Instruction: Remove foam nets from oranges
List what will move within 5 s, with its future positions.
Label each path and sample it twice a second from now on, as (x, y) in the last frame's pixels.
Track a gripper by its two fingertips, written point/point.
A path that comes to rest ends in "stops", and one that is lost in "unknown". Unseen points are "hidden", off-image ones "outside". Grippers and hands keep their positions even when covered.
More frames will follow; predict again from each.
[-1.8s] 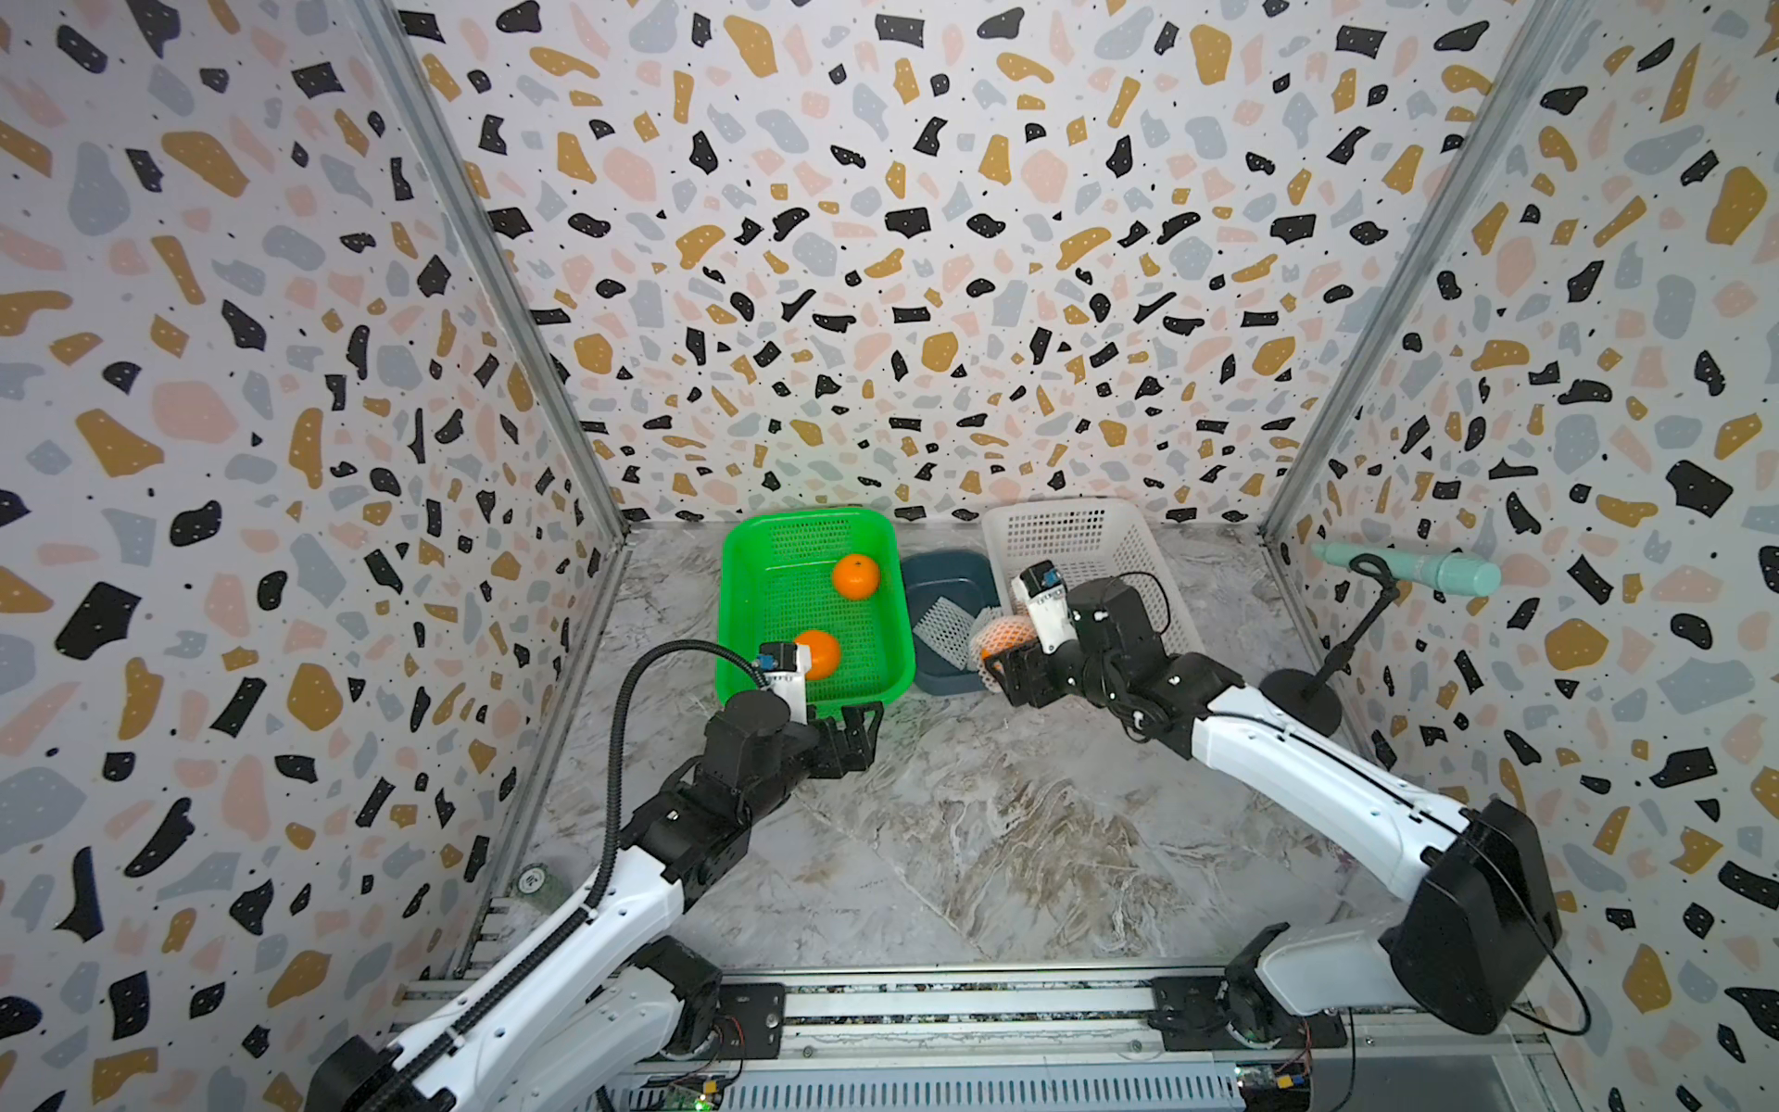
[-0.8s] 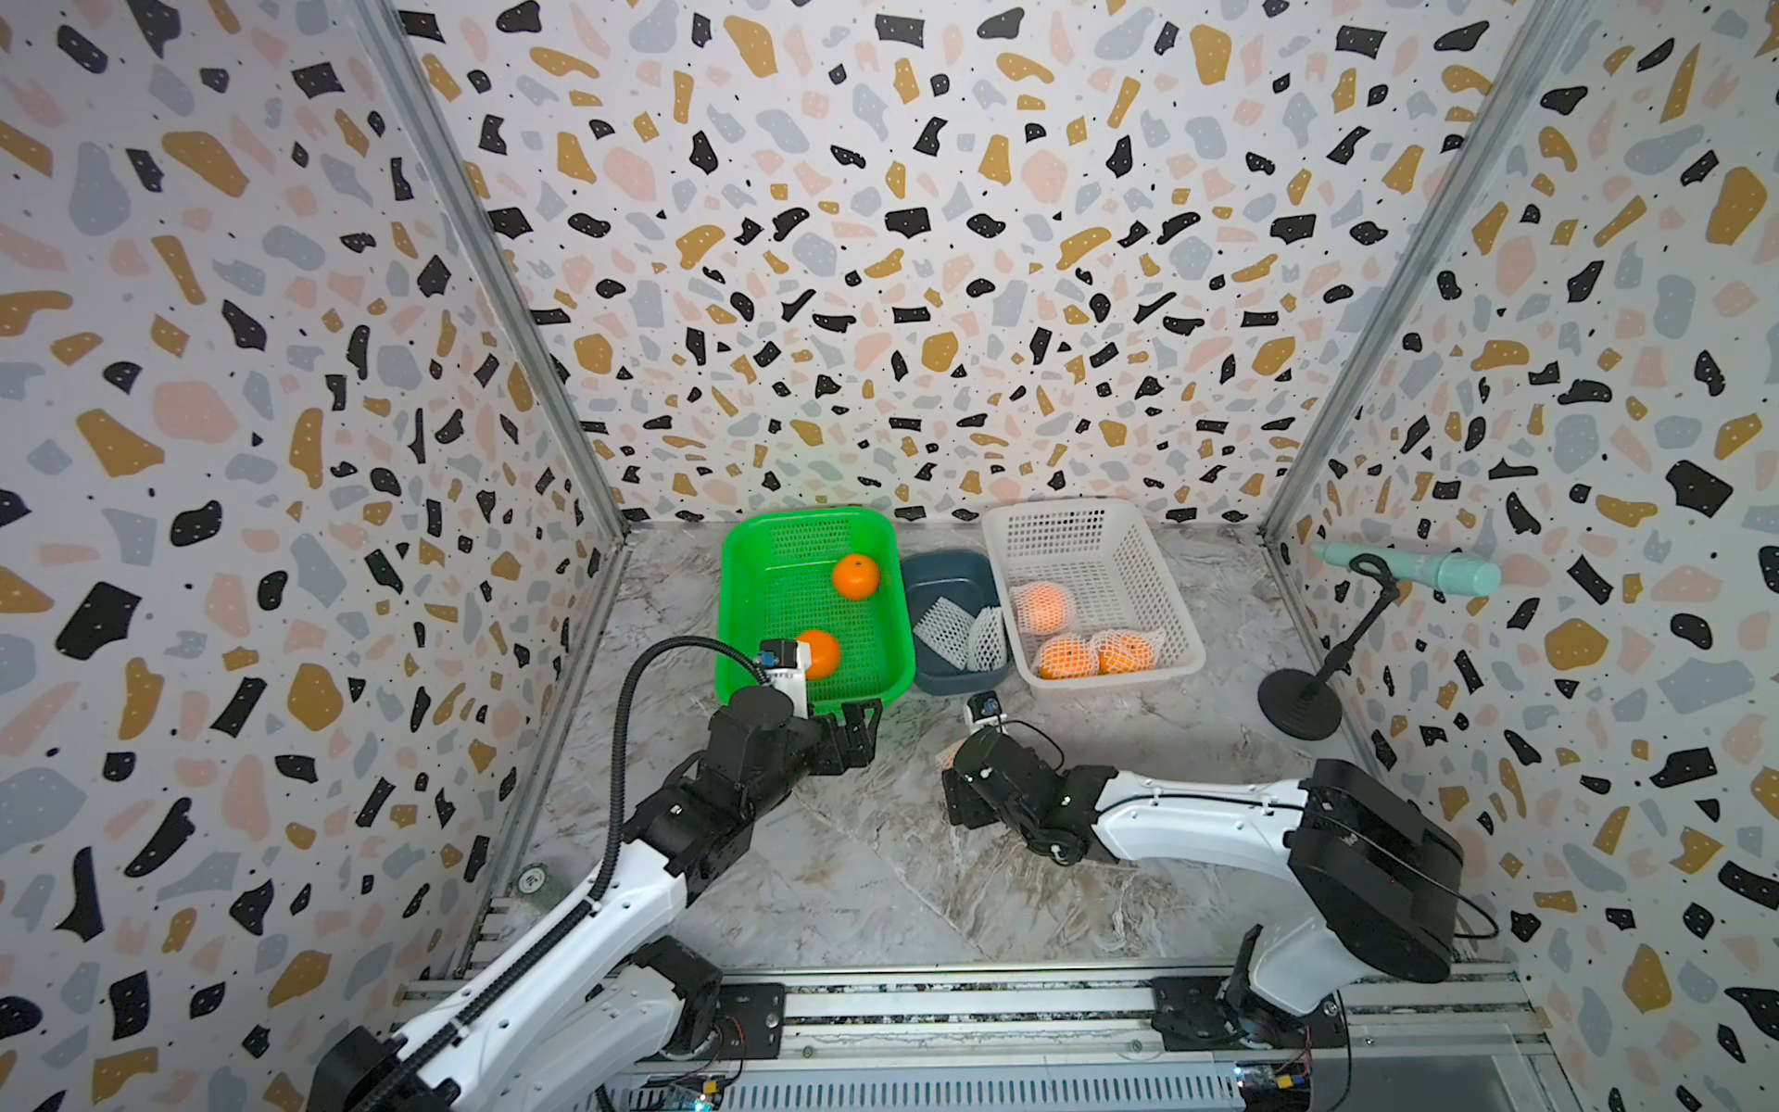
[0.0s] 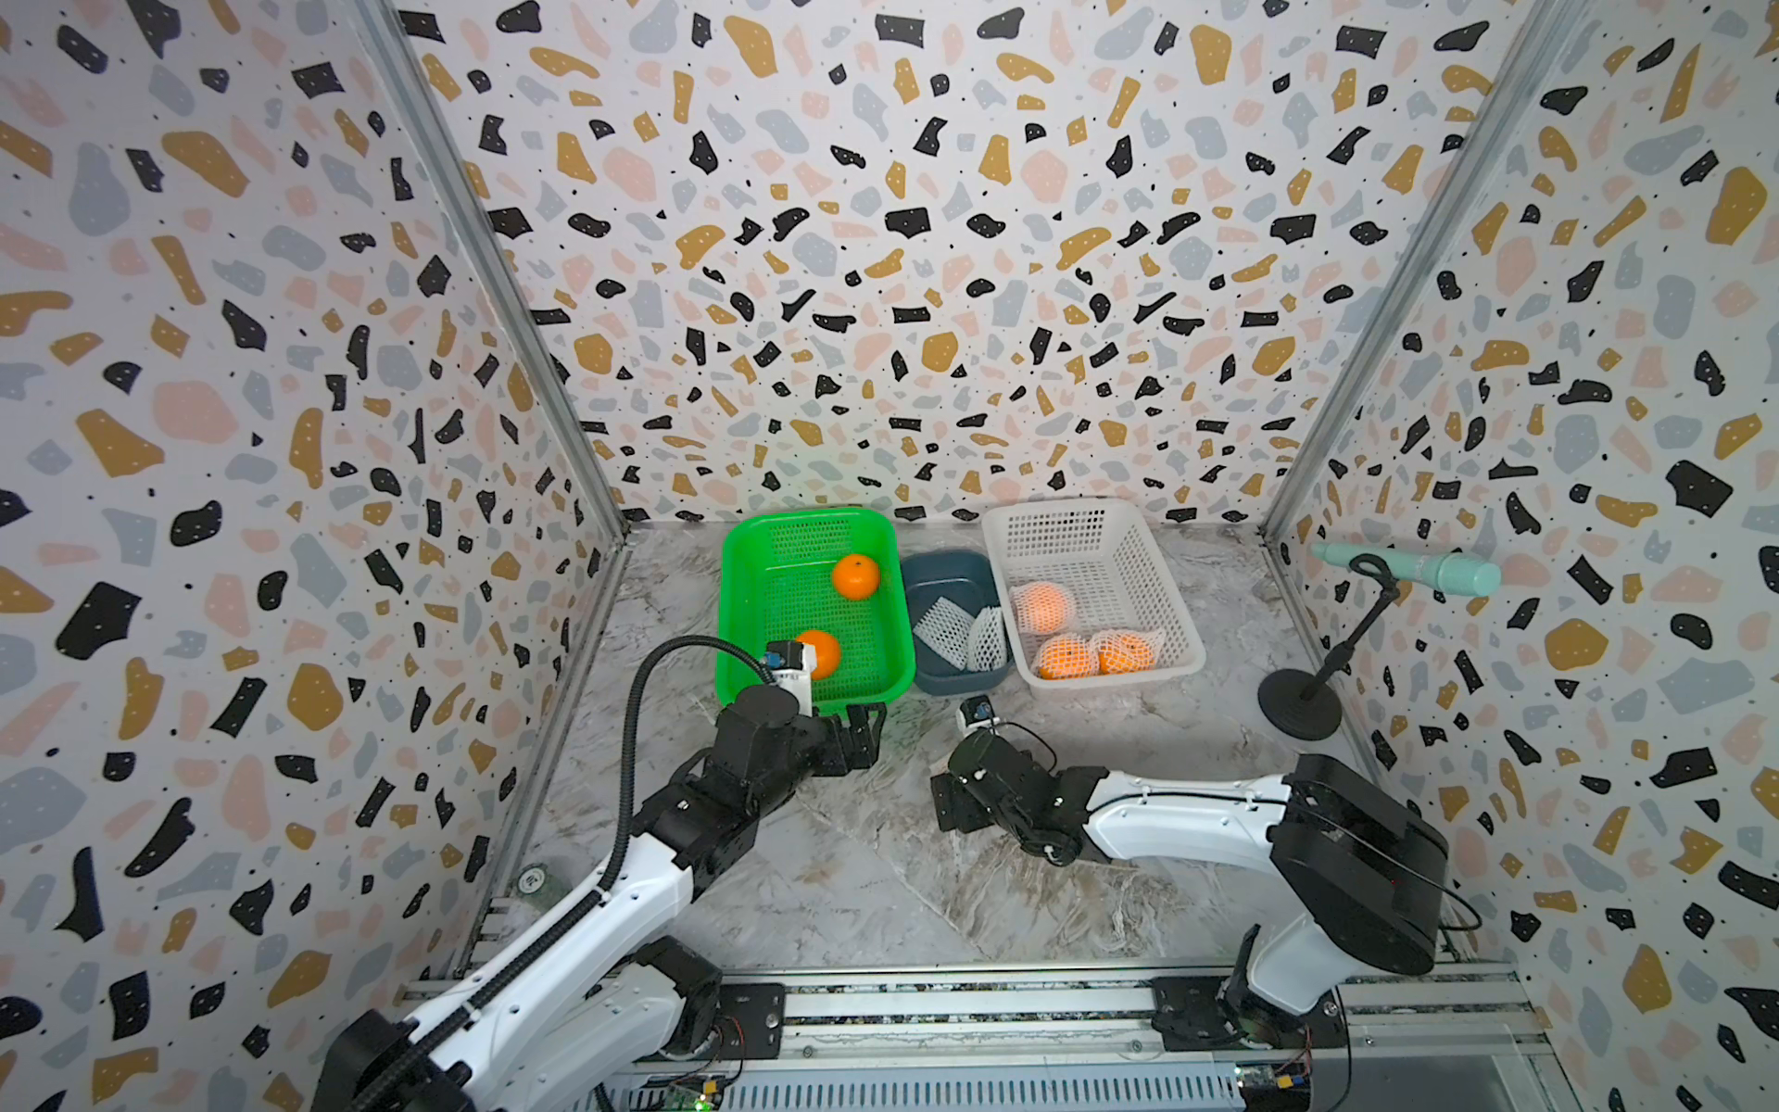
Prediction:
left gripper: (884, 706)/(876, 751) (887, 703)/(878, 748) (889, 701)/(881, 745) (896, 714)/(885, 762) (901, 731)/(886, 780) (901, 750)/(883, 799) (901, 770)/(880, 817) (906, 779)/(884, 826) (919, 774)/(898, 821) (932, 769)/(912, 817) (942, 767)/(924, 814)
right gripper: (934, 784)/(962, 806) (939, 762)/(956, 803) (951, 759)/(967, 803) (970, 754)/(993, 796) (982, 753)/(1009, 792) (985, 758)/(1008, 790) (988, 764)/(1007, 788) (992, 766)/(1009, 786) (998, 764)/(1015, 784) stops

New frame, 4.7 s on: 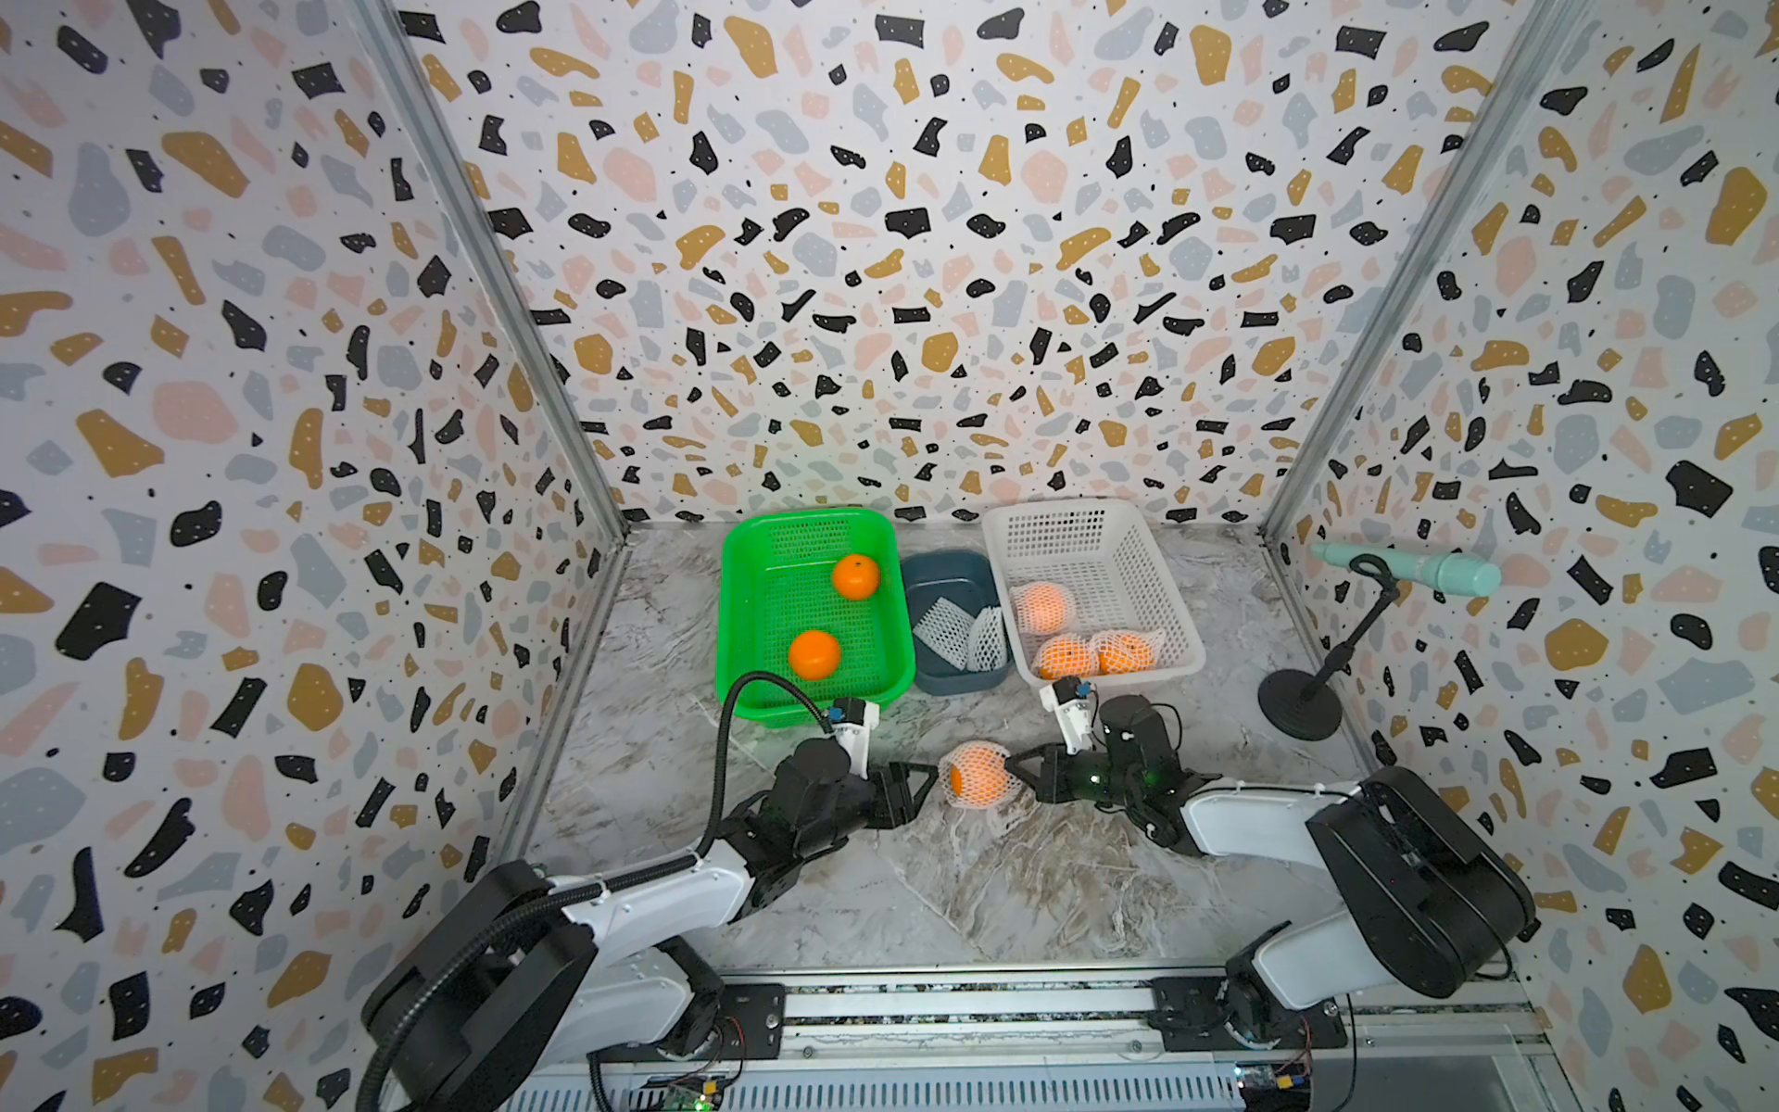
left gripper: (937, 767)/(917, 815) (946, 767)/(928, 813) (955, 767)/(938, 812) (963, 765)/(947, 811) (969, 763)/(955, 809) (974, 760)/(963, 807) (980, 761)/(969, 806) (985, 759)/(976, 803) (988, 761)/(978, 799) (992, 755)/(978, 793) (982, 745)/(967, 782)

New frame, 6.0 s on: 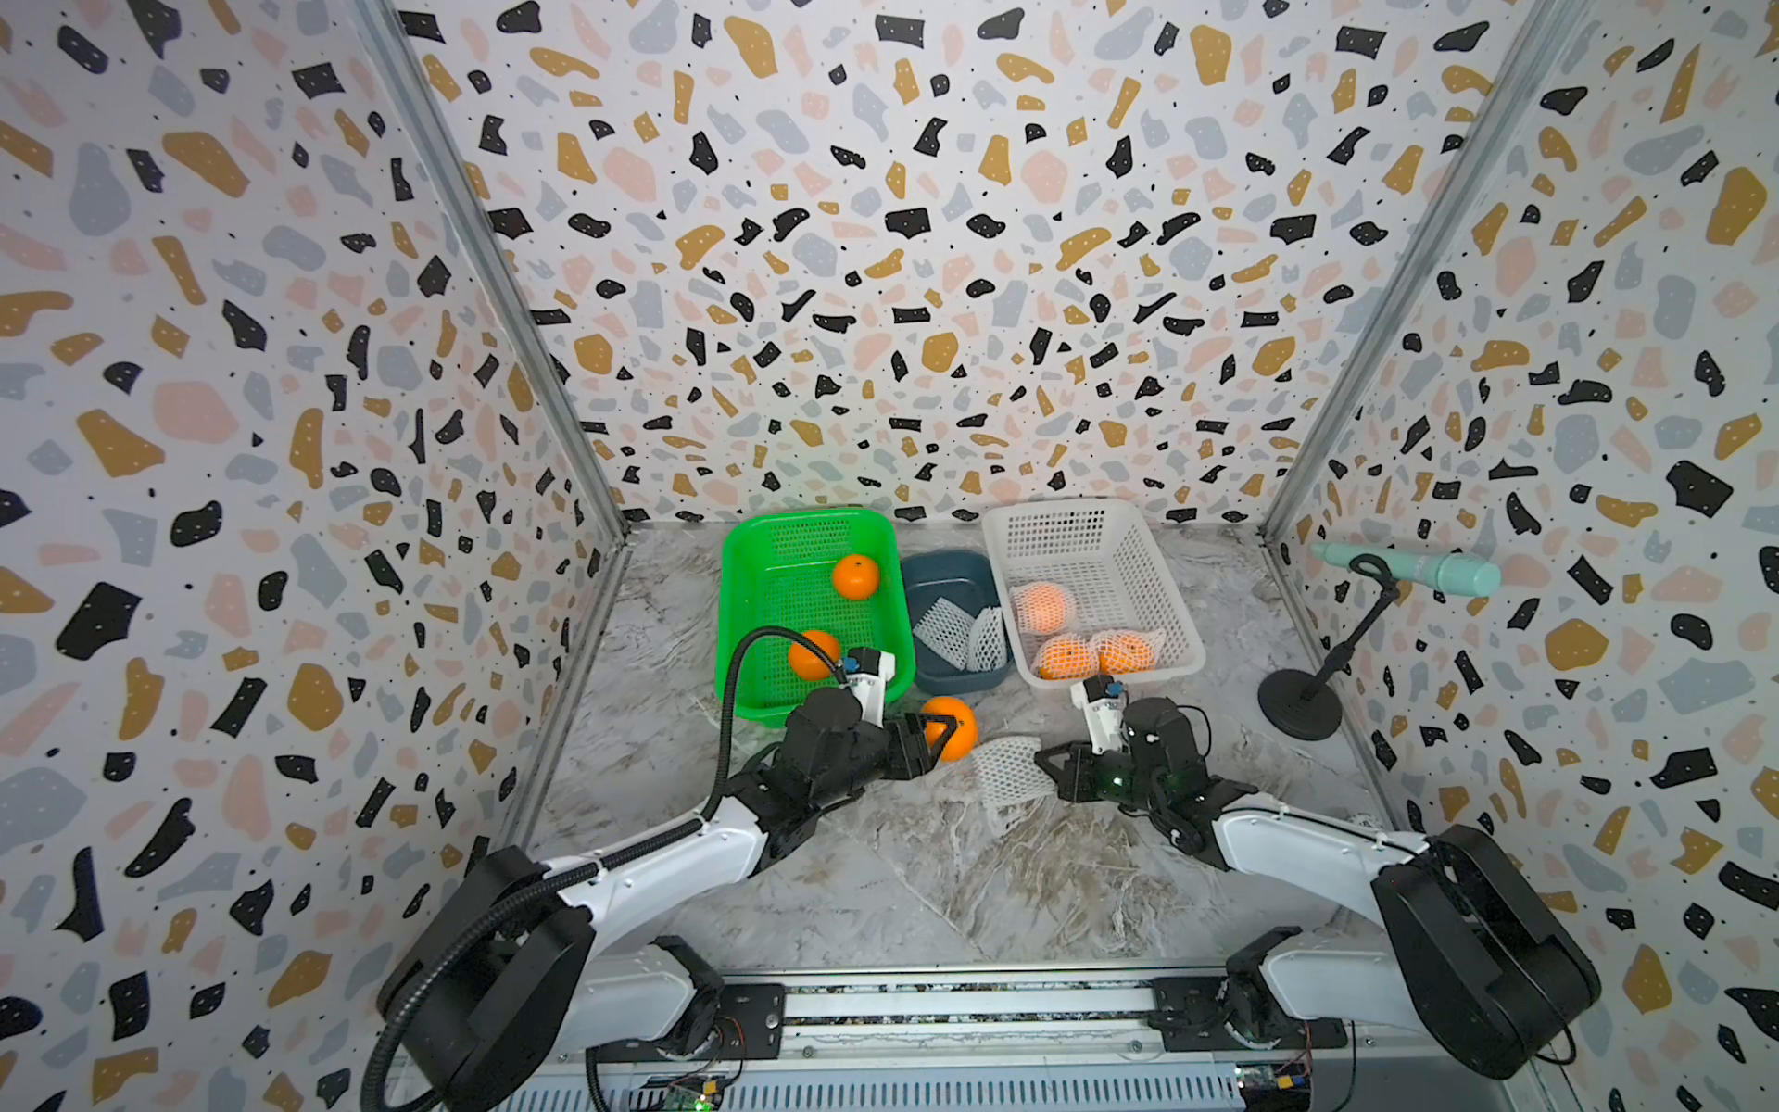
orange: (948, 728) (928, 756) (926, 753) (917, 756) (911, 754) (917, 744) (931, 729) (933, 717) stops
white foam net: (1012, 773) (1006, 698) (967, 614) (945, 603) stops
left gripper: (956, 723)/(939, 756) (937, 748)/(920, 787) (934, 745)/(917, 784) (926, 751)/(909, 787) (922, 749)/(905, 785) (914, 733)/(899, 772) (904, 709)/(891, 752) (911, 709)/(900, 754) (934, 732)/(930, 776) (950, 732)/(962, 775) (966, 726)/(999, 774)
right gripper: (1037, 756)/(1048, 773) (1031, 687)/(1042, 701) (990, 598)/(998, 612) (959, 589)/(967, 603) (967, 573)/(981, 603) (983, 597)/(1002, 635) (1005, 648)/(1027, 688) (1013, 689)/(1040, 731) (1008, 707)/(1040, 749) (1016, 709)/(1050, 751) (1026, 708)/(1059, 751)

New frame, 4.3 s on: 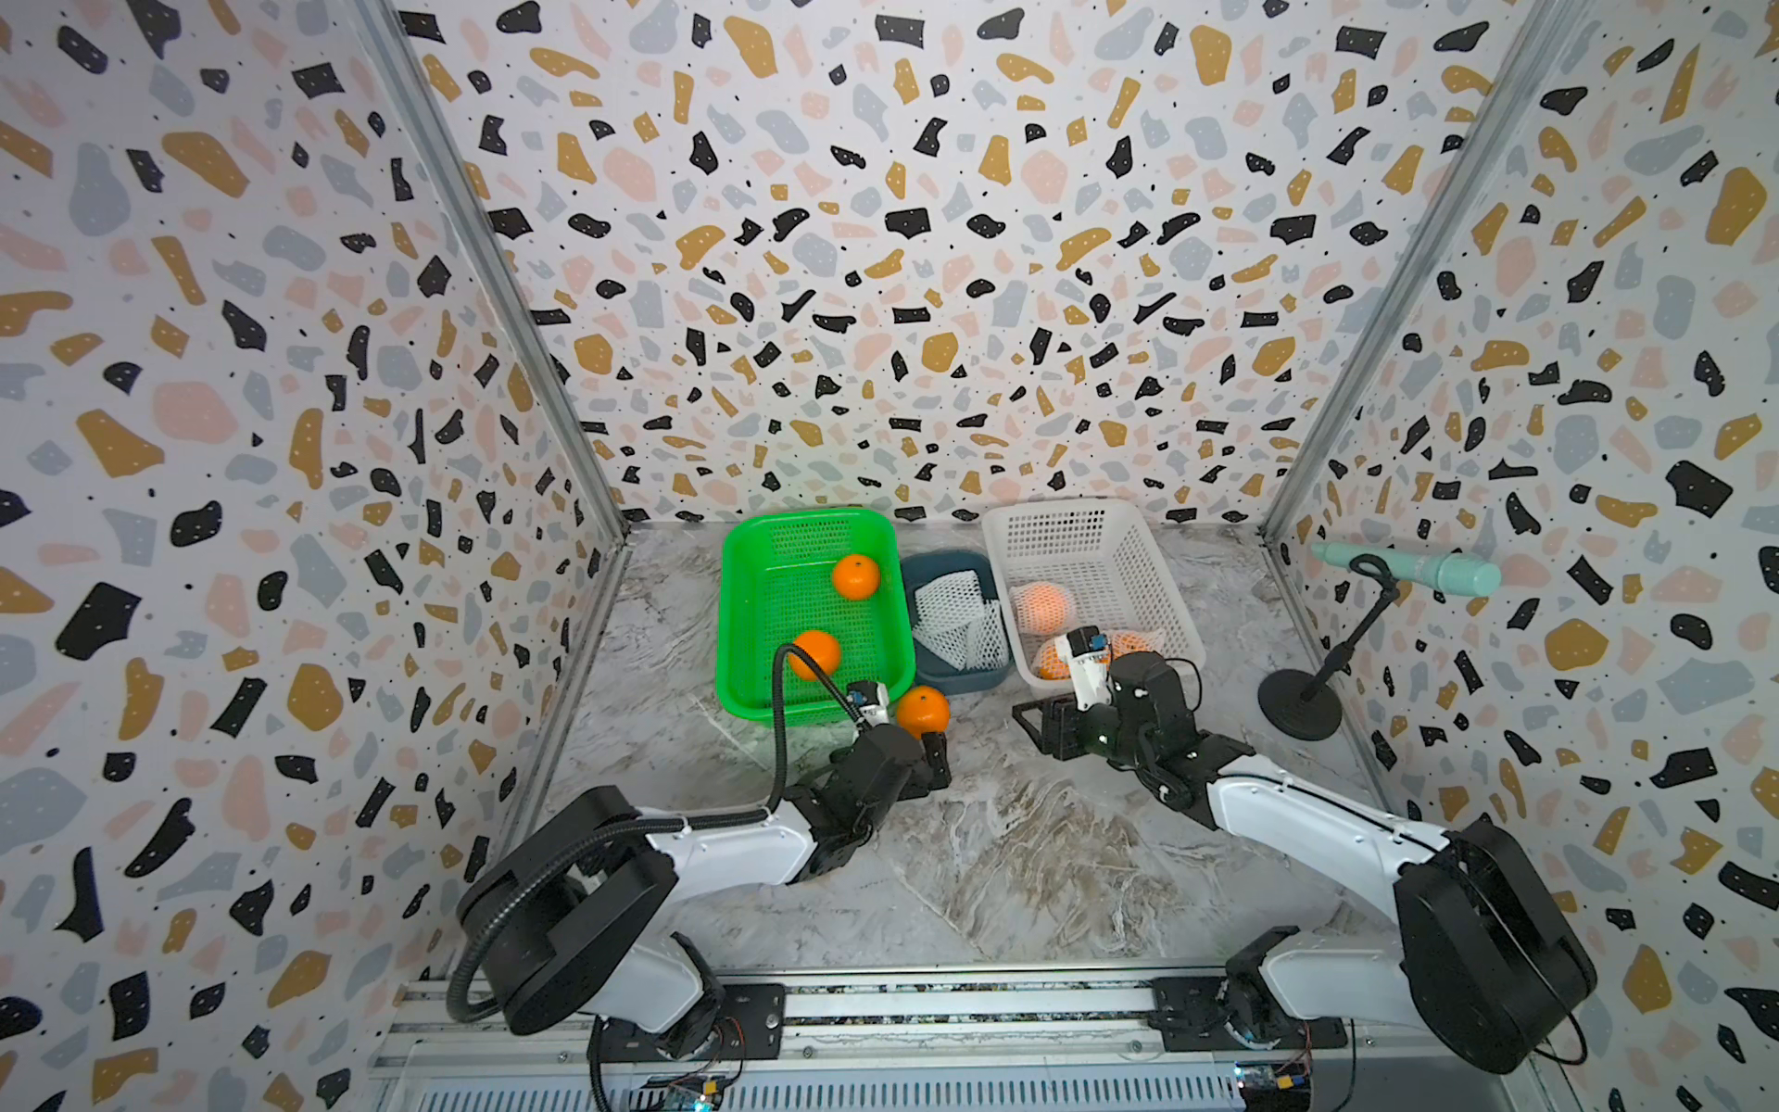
left gripper: (939, 734)/(945, 776) (965, 728)/(987, 773) (968, 724)/(1013, 777) (970, 728)/(1020, 781) (970, 729)/(1020, 782) (968, 734)/(1017, 787) (951, 751)/(998, 804) (911, 764)/(958, 819) (859, 758)/(902, 821) (840, 744)/(863, 815) (840, 742)/(858, 818)
right gripper: (1012, 709)/(1045, 751) (1023, 709)/(1056, 751) (1030, 706)/(1063, 751) (1035, 706)/(1068, 751) (1040, 706)/(1071, 751) (1042, 706)/(1073, 753) (1033, 712)/(1066, 759) (984, 744)/(1017, 787) (923, 744)/(954, 776) (893, 727)/(935, 721) (896, 723)/(940, 714)

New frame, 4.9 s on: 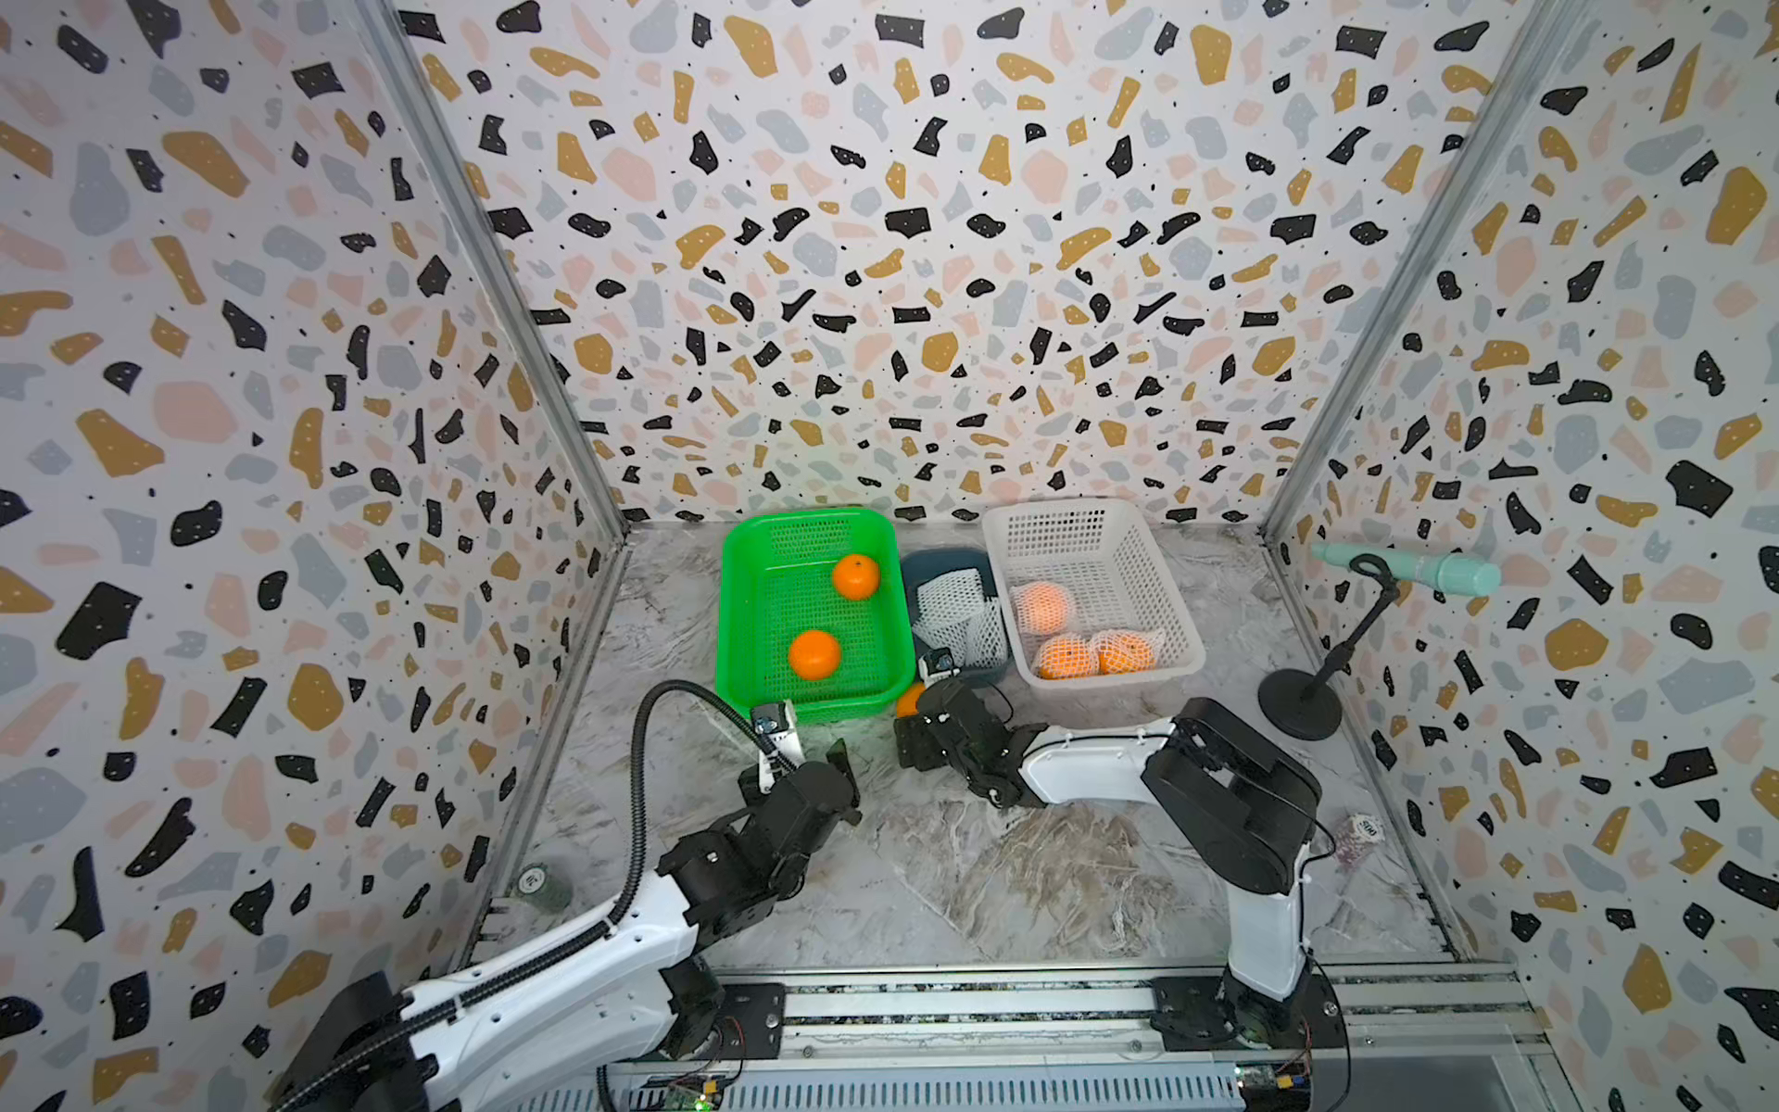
orange: (920, 709) (920, 720) (920, 732) (920, 733) (920, 726) (920, 719) (898, 692) (869, 658) (844, 632) (842, 638) (859, 658)
left gripper: (840, 742)/(859, 817) (840, 742)/(857, 818) (840, 742)/(854, 820) (838, 739)/(852, 815) (835, 733)/(849, 807) (832, 727)/(846, 799) (824, 716)/(838, 787) (814, 711)/(828, 781) stops
right gripper: (895, 720)/(939, 712) (899, 735)/(941, 722) (902, 750)/(942, 733) (903, 753)/(942, 733) (902, 748)/(941, 726) (901, 743)/(940, 719) (879, 713)/(917, 691) (849, 677)/(886, 654) (824, 648)/(861, 626) stops

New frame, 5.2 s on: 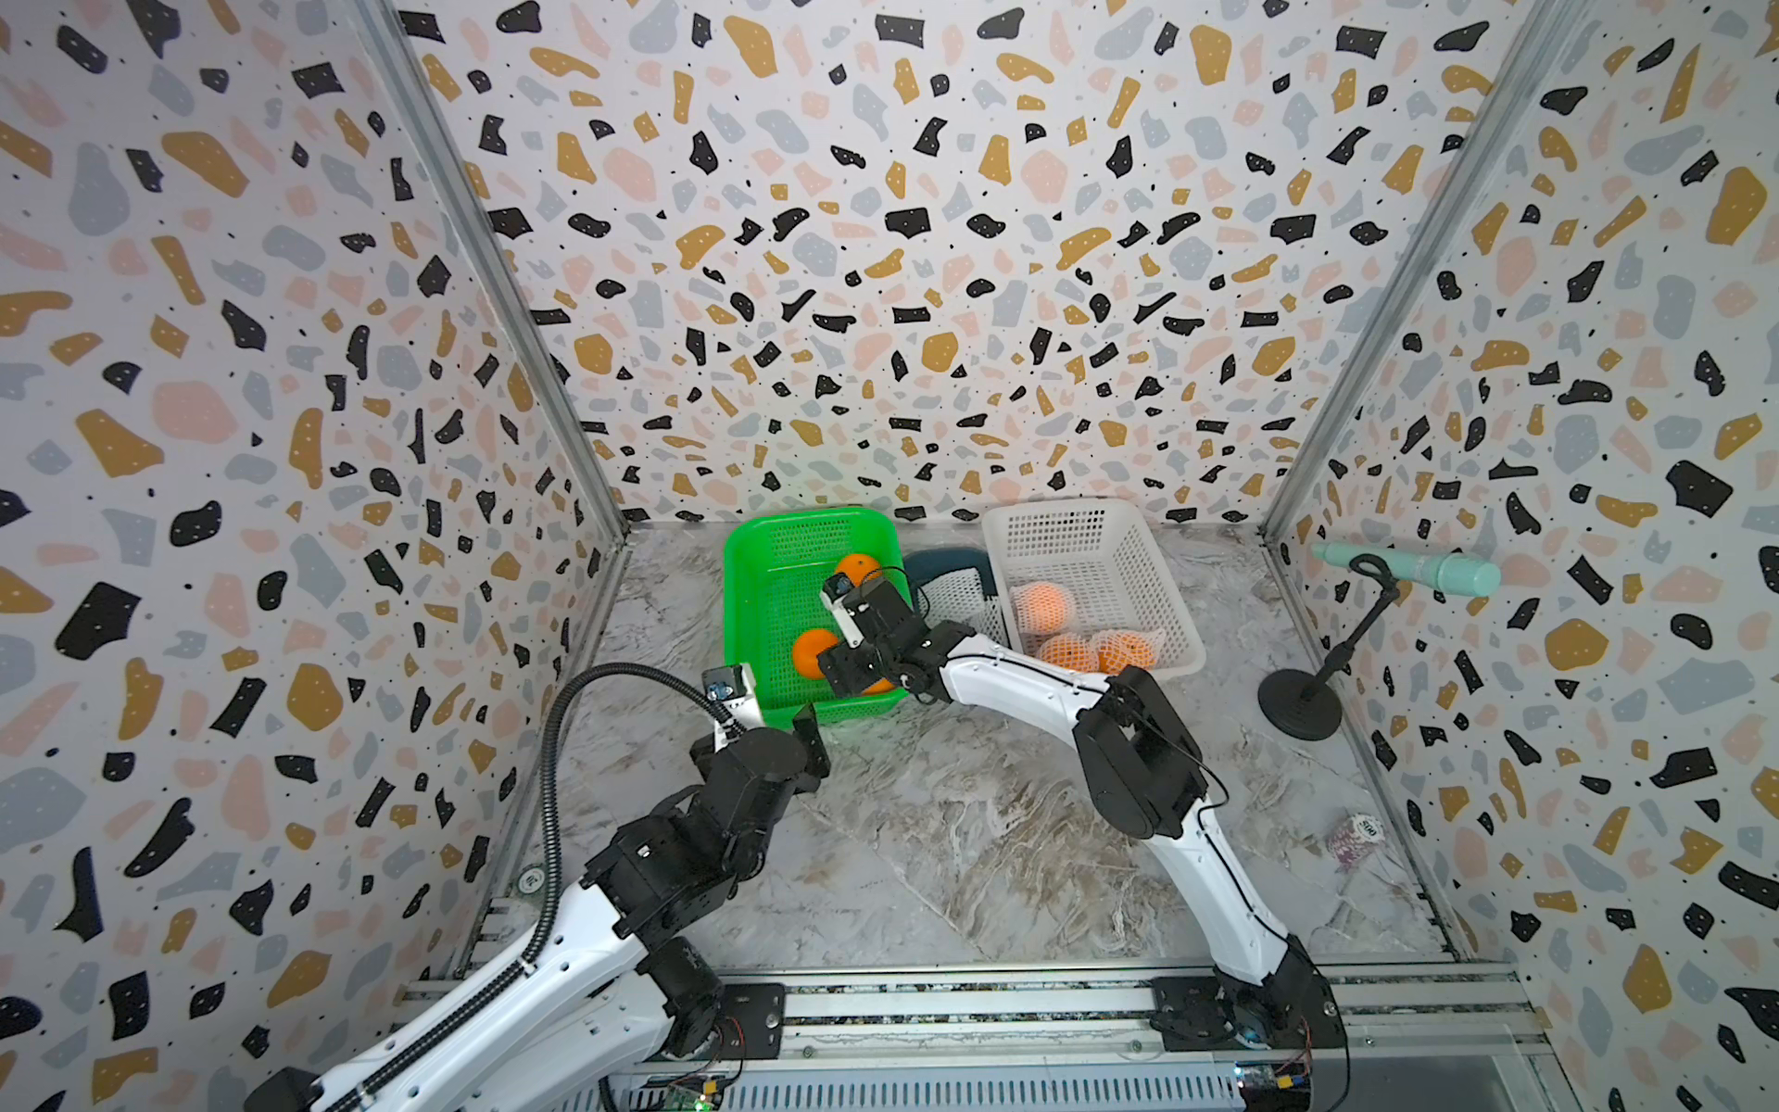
left gripper: (806, 706)/(820, 778) (809, 709)/(823, 778) (827, 714)/(835, 784) (850, 723)/(852, 792) stops
right gripper: (820, 659)/(870, 637) (823, 648)/(870, 625) (875, 633)/(915, 632) (978, 633)/(1009, 659) (1052, 602)/(1079, 637) (1073, 579)/(1098, 613) (1049, 598)/(1074, 624) (1033, 600)/(1054, 627) (1022, 590)/(1036, 624) stops

